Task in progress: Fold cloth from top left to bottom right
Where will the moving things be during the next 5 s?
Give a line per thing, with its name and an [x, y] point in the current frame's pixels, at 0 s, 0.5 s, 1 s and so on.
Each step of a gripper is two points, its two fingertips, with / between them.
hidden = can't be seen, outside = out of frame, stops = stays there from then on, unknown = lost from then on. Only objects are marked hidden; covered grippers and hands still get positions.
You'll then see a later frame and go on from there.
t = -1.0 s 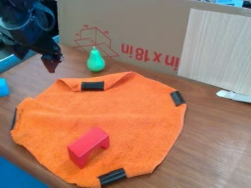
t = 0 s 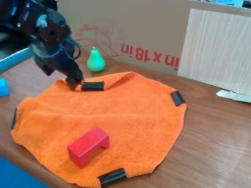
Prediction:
orange cloth: [100, 126] [100, 126] [100, 126] [101, 125] [101, 124] [101, 123] [101, 121] [100, 118] [100, 119] [100, 125] [100, 130]
black robot gripper: [73, 90]/[49, 76] [83, 95]/[61, 80] [91, 95]/[70, 81] [94, 93]/[74, 79] [95, 92]/[78, 80] [97, 91]/[82, 80] [94, 86]/[88, 82] [90, 77]/[86, 74] [91, 82]/[88, 80] [91, 103]/[87, 100] [87, 125]/[83, 120]

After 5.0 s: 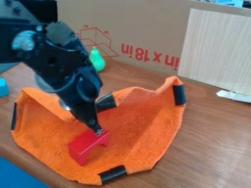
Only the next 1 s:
orange cloth: [100, 130] [100, 136] [101, 137]
black robot gripper: [87, 125]/[83, 120] [86, 156]/[81, 151] [81, 178]/[77, 173]

